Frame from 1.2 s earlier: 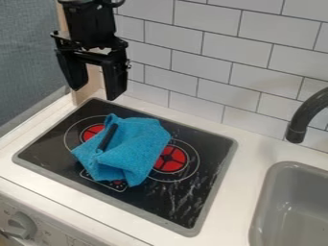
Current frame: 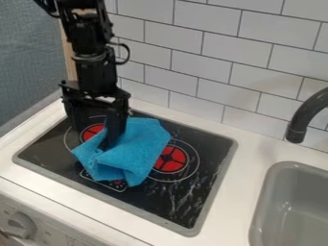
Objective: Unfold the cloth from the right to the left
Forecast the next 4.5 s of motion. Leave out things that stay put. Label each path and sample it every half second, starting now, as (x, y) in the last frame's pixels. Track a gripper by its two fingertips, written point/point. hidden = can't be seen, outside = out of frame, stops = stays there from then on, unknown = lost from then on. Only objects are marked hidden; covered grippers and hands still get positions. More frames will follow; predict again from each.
blue cloth: (124, 149) (124, 149) (124, 149) (126, 149) (135, 148) (144, 155) (147, 158) (151, 160) (158, 163) (161, 163)
black robot gripper: (80, 132)/(112, 144) (88, 144)/(105, 151) (93, 146)/(103, 151) (104, 143)/(112, 148) (146, 130)/(155, 134) (182, 156)/(192, 158) (203, 174)/(213, 177) (220, 188)/(232, 192) (209, 180)/(241, 189) (200, 158)/(242, 169)

